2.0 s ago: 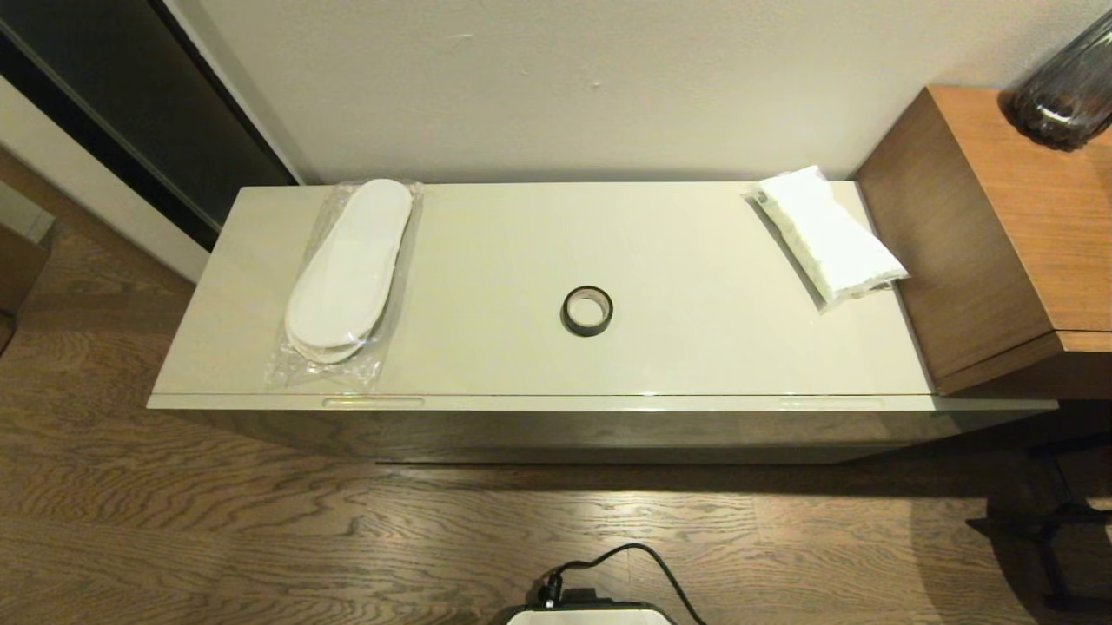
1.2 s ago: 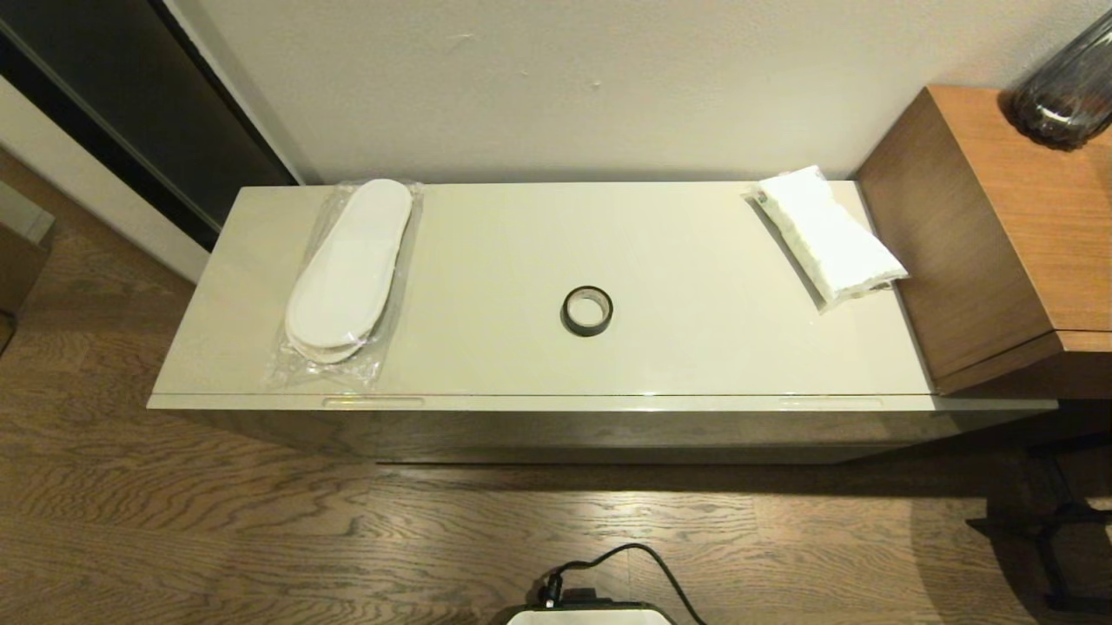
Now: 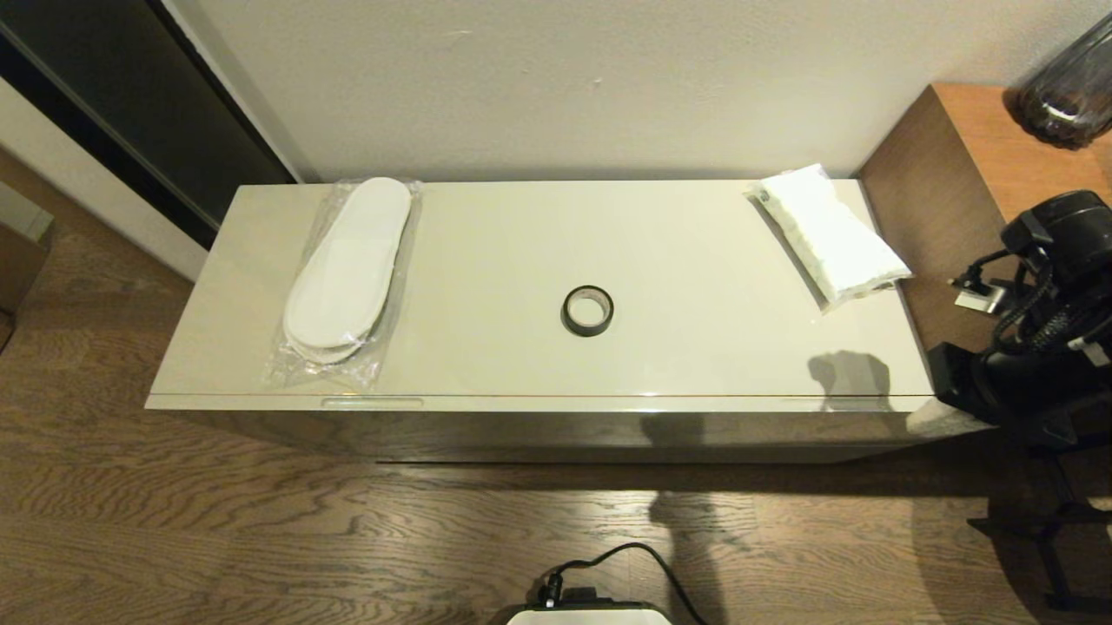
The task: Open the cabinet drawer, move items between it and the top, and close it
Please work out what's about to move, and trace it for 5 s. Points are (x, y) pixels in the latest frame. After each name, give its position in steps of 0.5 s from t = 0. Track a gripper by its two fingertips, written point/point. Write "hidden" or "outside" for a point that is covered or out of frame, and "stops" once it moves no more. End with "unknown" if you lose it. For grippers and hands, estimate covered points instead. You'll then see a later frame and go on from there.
glossy cream cabinet drawer: (596, 427) (596, 427) (596, 427) (596, 427) (596, 441) (596, 478) (599, 507) (599, 519) stops
robot's right gripper: (901, 418)/(904, 419) (853, 400)/(855, 401) (832, 397)/(834, 398) (820, 396)/(822, 397) (826, 434)/(828, 435) (864, 514)/(867, 515) (926, 477)/(929, 478) (864, 280)/(868, 281) (802, 248)/(859, 249) (779, 251)/(853, 246) (785, 247)/(852, 243)

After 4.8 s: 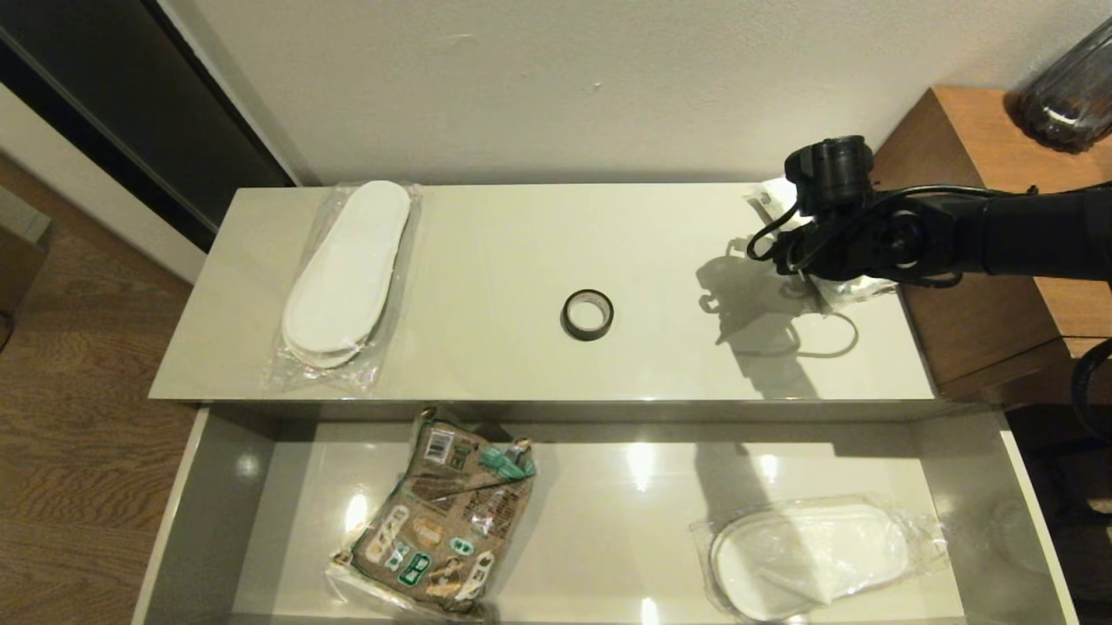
white tissue pack: (827, 236) (828, 241) (872, 293) (916, 364) (950, 501) (877, 538) (799, 525) (768, 524) (742, 534) stops
robot's right gripper: (778, 252)/(856, 247) (798, 252)/(838, 249) (839, 262)/(857, 262) (912, 373)/(931, 369) (959, 521)/(965, 502) (873, 554)/(878, 537) (796, 531)/(806, 520) (773, 539)/(784, 529) (762, 549)/(800, 515) (782, 503)/(852, 467) (942, 409)/(1011, 424)

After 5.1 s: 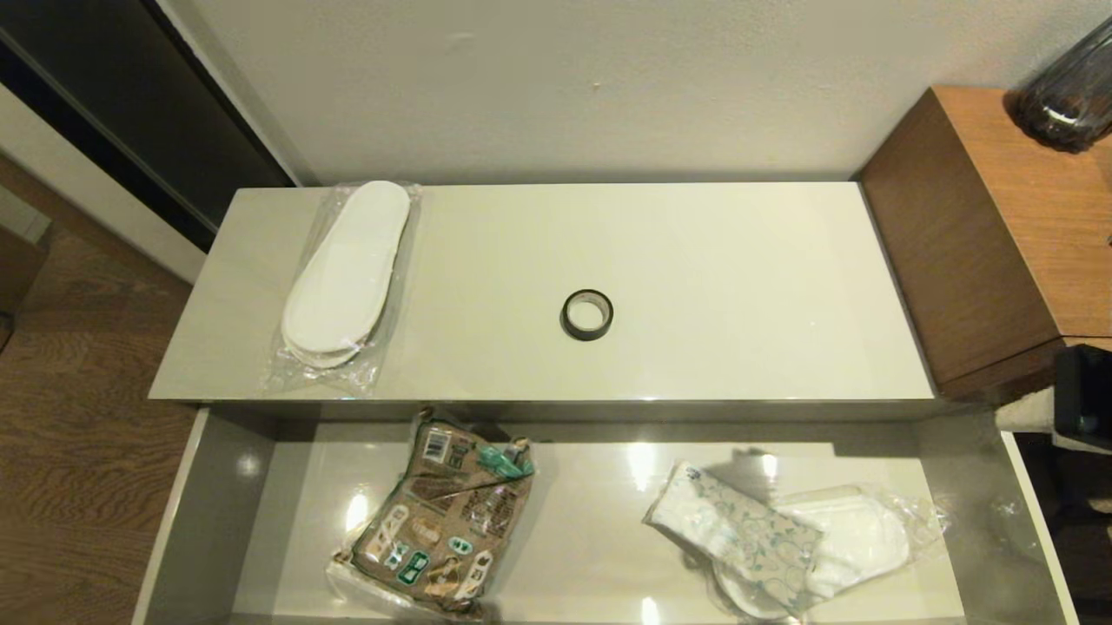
robot's right gripper: (990, 415)/(1036, 427) (956, 337)/(959, 338) (728, 267)/(730, 268) (588, 291)/(637, 290) (559, 292)/(626, 282) (541, 301)/(617, 289) (547, 301)/(604, 290) (576, 296)/(578, 295) (583, 294)/(585, 294) (569, 300)/(610, 293) (573, 312)/(637, 302)

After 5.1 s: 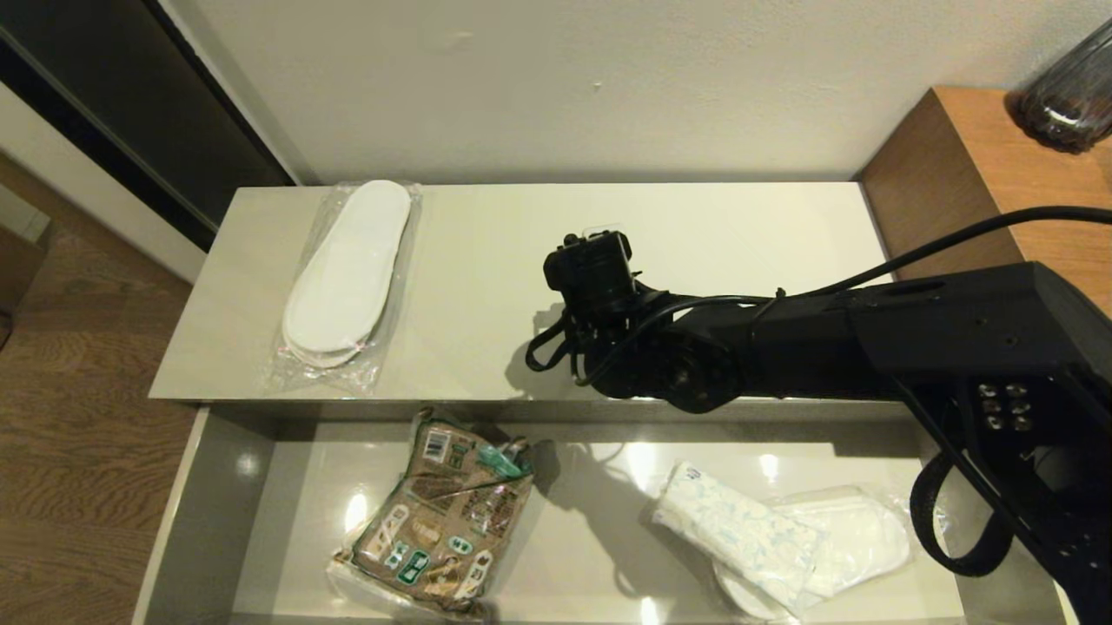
robot's right gripper: (574, 311)/(640, 301) (590, 304)/(638, 297) (613, 290)/(627, 288) (648, 302)/(662, 299) (762, 376)/(779, 373) (853, 539)/(871, 539) (813, 551)/(829, 554) (793, 540)/(807, 545) (796, 543)/(809, 547) (792, 537)/(830, 549) (786, 528)/(854, 549)

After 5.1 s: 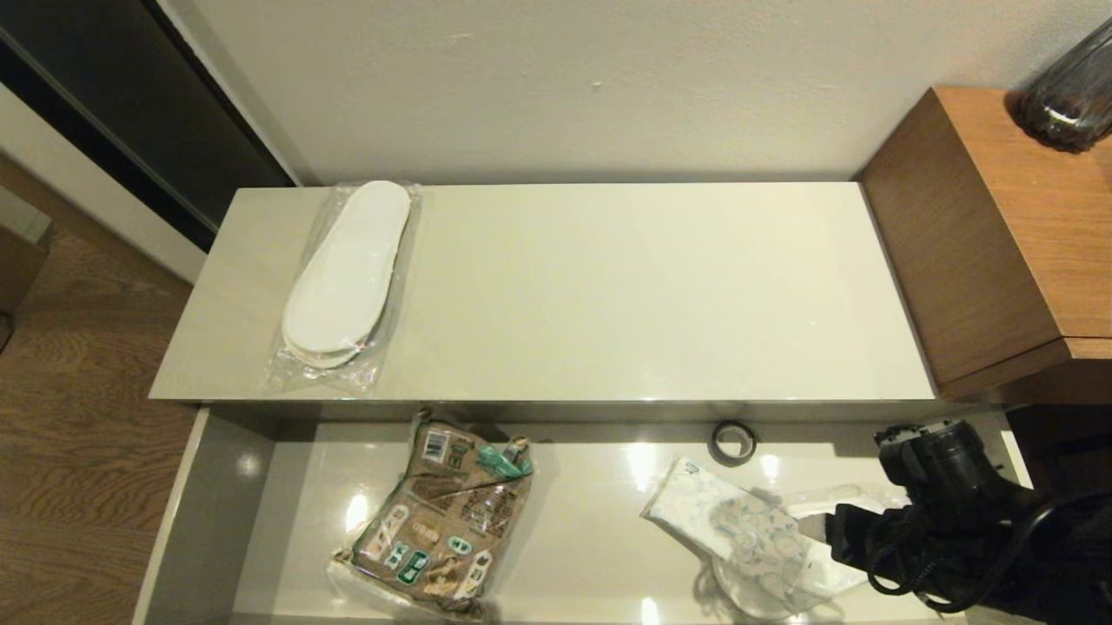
black tape roll: (731, 443) (715, 449) (705, 450) stops
robot's right gripper: (792, 523)/(867, 546) (914, 521)/(967, 536) outside outside outside outside outside stops

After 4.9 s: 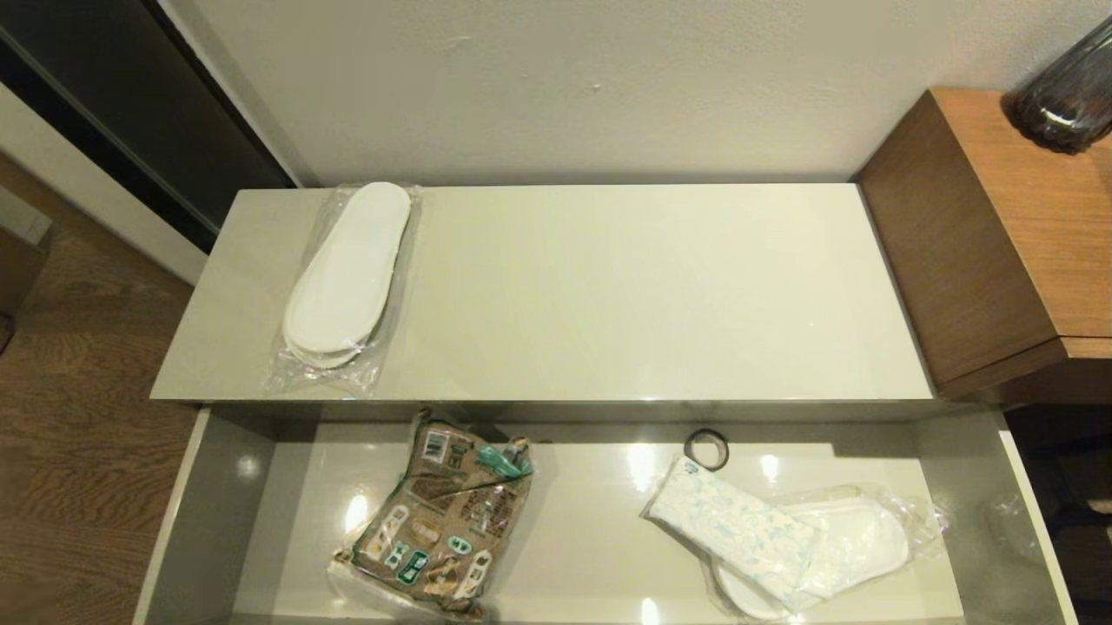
robot's left gripper: outside outside outside outside (143, 472)/(147, 470) (278, 312)/(281, 311) (298, 301)/(339, 284) (283, 293)/(347, 280) (282, 302)/(353, 303) (292, 325)/(363, 325) (308, 329)/(363, 316)

